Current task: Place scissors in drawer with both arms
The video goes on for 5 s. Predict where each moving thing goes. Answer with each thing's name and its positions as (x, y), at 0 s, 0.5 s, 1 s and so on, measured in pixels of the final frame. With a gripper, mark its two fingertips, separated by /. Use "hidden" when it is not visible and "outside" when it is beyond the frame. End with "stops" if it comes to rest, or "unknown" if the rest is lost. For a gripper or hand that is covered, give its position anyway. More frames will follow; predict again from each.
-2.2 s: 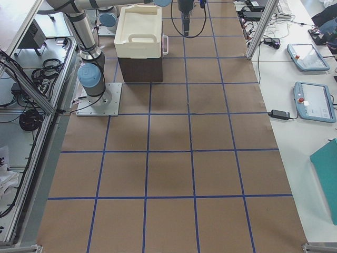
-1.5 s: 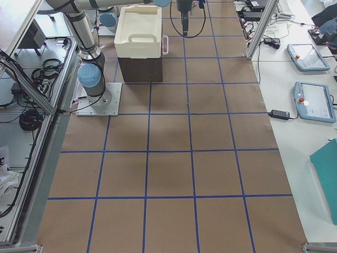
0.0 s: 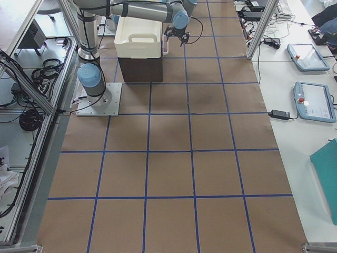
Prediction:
wooden drawer with white handle: (150, 47) (150, 47) (151, 47) (152, 47) (155, 47) (159, 47) (163, 47) (167, 47) (171, 47) (173, 48) (175, 48)
robot's left gripper: outside outside (192, 2)/(184, 1) (194, 5)/(185, 5) (193, 8)/(185, 7) (193, 9)/(185, 9) (192, 10)/(187, 10) (192, 10)/(188, 10) (192, 9)/(188, 9) (192, 4)/(189, 4) (192, 1)/(189, 1)
robot's right gripper: (167, 42)/(180, 46) (166, 45)/(178, 48) (166, 47)/(179, 50) (168, 48)/(179, 51) (171, 48)/(179, 50) (174, 47)/(182, 49) (180, 48)/(188, 49) (184, 48)/(192, 50) (187, 49)/(195, 50) (189, 49)/(197, 50) (191, 49)/(199, 50)

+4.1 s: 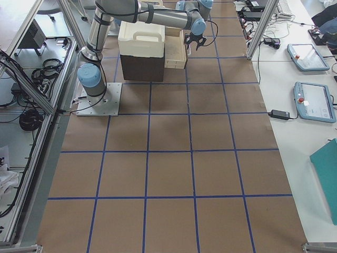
orange-handled scissors: hidden hidden hidden hidden hidden hidden hidden hidden hidden (180, 21) (177, 31)
robot's left gripper: (192, 8)/(189, 8) (192, 3)/(189, 3) (192, 1)/(189, 1) outside outside outside outside (188, 2)/(184, 2) (185, 13)/(180, 13) (181, 23)/(177, 23) (179, 34)/(175, 34)
robot's right gripper: (188, 49)/(196, 50) (189, 49)/(197, 50) (191, 49)/(199, 50) (194, 49)/(202, 50) (195, 50)/(203, 51) (195, 46)/(207, 47) (199, 32)/(213, 35) (196, 25)/(207, 33) (188, 24)/(193, 33) (187, 23)/(191, 32) (188, 23)/(190, 32)

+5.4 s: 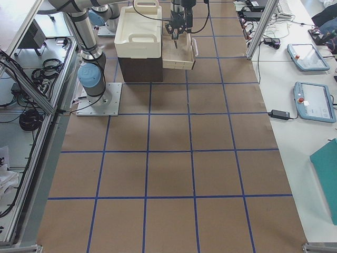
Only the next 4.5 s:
orange-handled scissors: (175, 38) (174, 41) (173, 44) stops
robot's left gripper: (177, 39)/(173, 39) (176, 43)/(171, 43) (175, 45)/(171, 45) (176, 45)/(170, 45) (179, 37)/(172, 38) (183, 15)/(176, 17) outside outside outside outside

